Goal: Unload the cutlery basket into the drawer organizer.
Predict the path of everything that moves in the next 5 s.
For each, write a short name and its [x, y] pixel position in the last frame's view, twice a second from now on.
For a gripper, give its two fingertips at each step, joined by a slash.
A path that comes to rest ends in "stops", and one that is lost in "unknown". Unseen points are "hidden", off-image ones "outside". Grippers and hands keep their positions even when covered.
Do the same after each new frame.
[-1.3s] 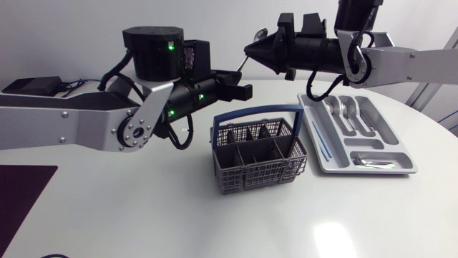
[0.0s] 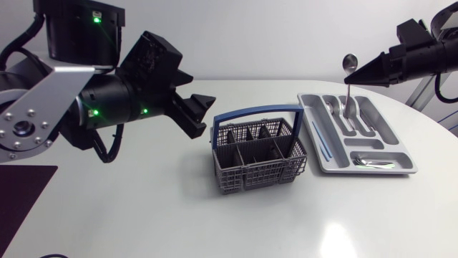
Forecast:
small metal spoon: [348, 84] [364, 123] [379, 162] [376, 161] stops
gray cutlery basket with blue handle: [258, 152] [258, 152] [258, 152] [258, 152] [258, 152] [248, 148] [235, 144] [222, 142] [222, 142] [224, 141] [226, 140]
robot's left gripper: [193, 77]/[217, 100] [182, 101]/[206, 129] [181, 113]/[204, 145] [180, 114]/[202, 146] [187, 128]/[208, 158] [196, 140]/[214, 167] [167, 128]/[186, 150] [165, 133]/[183, 156] [160, 127]/[170, 136] [177, 138]/[181, 142] [184, 141]/[188, 145]
robot's right gripper: [343, 84]/[343, 84] [388, 134]/[388, 133] [391, 159]/[391, 158] [378, 157]/[377, 143] [333, 150]/[342, 129] [296, 161]/[308, 141] [270, 170]/[283, 149] [264, 156]/[278, 136] [270, 149]/[278, 139] [266, 146]/[268, 144] [271, 142]/[273, 140]

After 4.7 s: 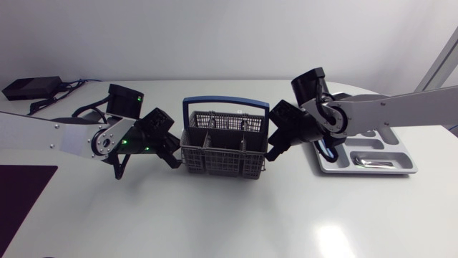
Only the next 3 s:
robot's left gripper: [181, 140]/[185, 144] [185, 142]/[188, 147] [182, 142]/[186, 146] [142, 116]/[162, 132] [94, 104]/[128, 122] [68, 129]/[107, 142] [62, 155]/[102, 160]
robot's right gripper: [268, 143]/[270, 141] [271, 142]/[273, 140] [272, 142]/[274, 140] [296, 143]/[314, 129] [354, 139]/[390, 123] [368, 149]/[412, 137] [362, 158]/[406, 154]

